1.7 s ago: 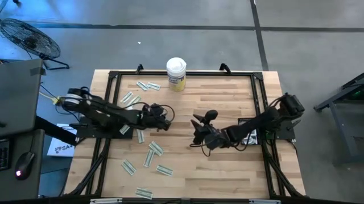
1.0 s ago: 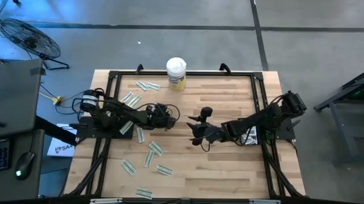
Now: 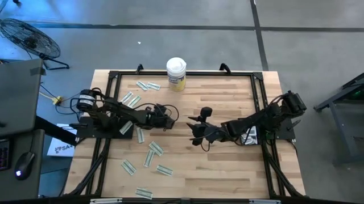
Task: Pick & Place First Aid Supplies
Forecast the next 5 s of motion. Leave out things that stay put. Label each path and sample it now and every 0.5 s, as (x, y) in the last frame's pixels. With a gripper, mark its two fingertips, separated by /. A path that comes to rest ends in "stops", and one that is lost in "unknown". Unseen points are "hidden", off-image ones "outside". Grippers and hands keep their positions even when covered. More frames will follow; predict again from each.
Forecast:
robot's left gripper: (164, 112)/(167, 113) (160, 110)/(163, 111) (160, 112)/(162, 112) (163, 114)/(163, 114) (136, 126)/(136, 126) (130, 132)/(130, 132) (127, 131)/(128, 134) (152, 131)/(153, 134) (161, 129)/(162, 132) (160, 141)/(160, 144) (159, 146)/(159, 149)

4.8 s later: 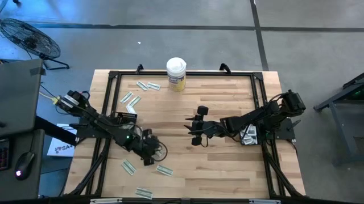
robot's left gripper: (159, 146)/(160, 149) (159, 147)/(159, 150) (164, 149)/(164, 153) (164, 150)/(164, 153) (163, 147)/(163, 148) (140, 115)/(140, 115) (134, 115)/(134, 115) (133, 120)/(133, 120) (132, 116)/(134, 117) (150, 132)/(151, 135) (147, 138)/(147, 142)

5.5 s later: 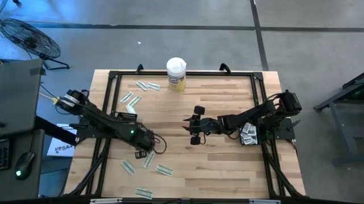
robot's left gripper: (144, 139)/(144, 143) (143, 139)/(143, 142) (145, 140)/(145, 140) (137, 129)/(137, 129) (124, 128)/(124, 128) (129, 128)/(129, 129) (144, 147)/(143, 151) (144, 162)/(143, 166) (147, 163)/(145, 168) (146, 161)/(144, 166) (146, 162)/(146, 163)

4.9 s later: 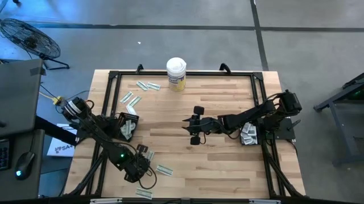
wrapped adhesive bandage: (148, 159) (143, 150) (130, 132) (128, 130) stops
wrapped adhesive bandage: (164, 170) (164, 170) (164, 170) (164, 170) (164, 170) (164, 170) (164, 170) (164, 170) (160, 168) (159, 159) (157, 151)
robot's left gripper: (146, 161)/(145, 164) (145, 158)/(145, 158) (125, 135)/(125, 135) (127, 134)/(127, 134) (125, 131)/(124, 134) (134, 139)/(134, 142) (154, 159)/(152, 163) (163, 167)/(161, 170) (157, 161)/(155, 164) (156, 143)/(155, 147) (152, 143)/(151, 146)

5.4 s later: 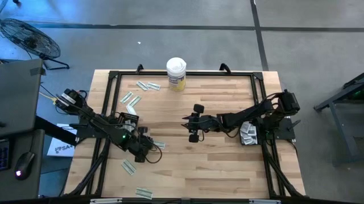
wrapped adhesive bandage: (156, 144) (158, 143) hidden hidden hidden hidden (125, 129) stops
robot's left gripper: (152, 141)/(151, 145) (153, 142)/(153, 142) (154, 142)/(154, 142) (138, 130)/(138, 130) (123, 128)/(123, 128) (122, 129)/(124, 131) (138, 148)/(139, 151) (137, 169)/(137, 172) (137, 171)/(137, 175) (133, 173)/(132, 176) (132, 172)/(131, 175)

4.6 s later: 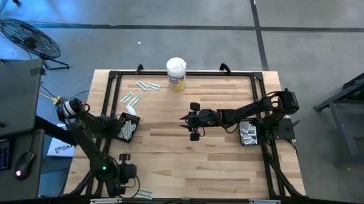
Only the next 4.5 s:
wrapped adhesive bandage: (129, 167) (129, 167) (131, 166) hidden hidden hidden hidden (126, 126) stops
robot's left gripper: (133, 173)/(132, 176) (133, 172)/(132, 175) (135, 170)/(135, 170) (141, 159)/(141, 159) (135, 129)/(135, 129) (129, 123)/(129, 123) (125, 122)/(127, 123) (138, 106)/(141, 111) (140, 89)/(145, 91) (138, 94)/(143, 95)
robot's right gripper: (179, 125)/(180, 120) (179, 125)/(180, 120) (179, 125)/(180, 120) (179, 125)/(180, 120) (179, 125)/(180, 120) (179, 125)/(180, 120) (180, 127)/(180, 121) (181, 132)/(181, 127) stops

